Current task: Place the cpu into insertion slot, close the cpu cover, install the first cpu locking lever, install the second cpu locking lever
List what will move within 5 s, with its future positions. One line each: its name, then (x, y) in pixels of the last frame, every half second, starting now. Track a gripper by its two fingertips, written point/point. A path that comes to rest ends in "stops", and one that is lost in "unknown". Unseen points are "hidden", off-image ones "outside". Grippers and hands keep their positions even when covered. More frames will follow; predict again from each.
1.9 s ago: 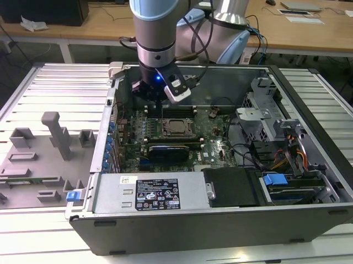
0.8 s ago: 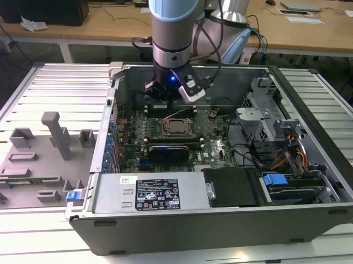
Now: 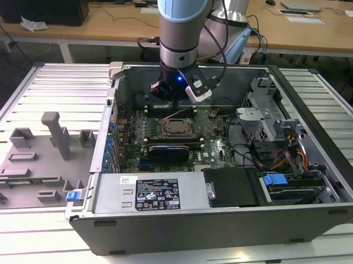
gripper: (175, 108)/(174, 108) (175, 108)/(175, 108) (180, 108)/(180, 108) (182, 108)/(182, 108) (183, 109)/(183, 109) (183, 111)/(183, 111) (182, 111)/(182, 111) (181, 110)/(181, 110) (181, 111)/(181, 111) stops

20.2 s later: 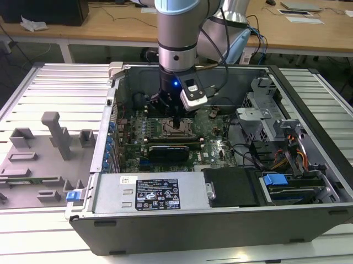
gripper: (177, 127)/(176, 127) (177, 126)/(177, 126) (177, 124)/(177, 124) (177, 123)/(177, 123) (177, 125)/(177, 125) (178, 127)/(177, 127) (178, 127)/(177, 127) (177, 129)/(177, 129) (174, 130)/(174, 130) (170, 133)/(170, 133) (169, 134)/(168, 134)

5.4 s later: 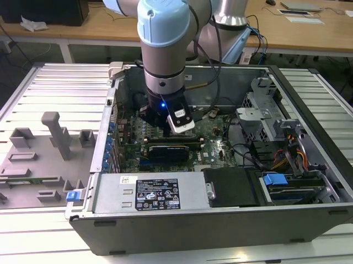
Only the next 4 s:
gripper: (167, 134)/(167, 134) (166, 135)/(166, 135) (165, 135)/(164, 135) (163, 135)/(162, 135) (161, 135)/(161, 135) (161, 135)/(161, 135) (161, 135)/(161, 135) (161, 129)/(161, 129) (162, 129)/(162, 129)

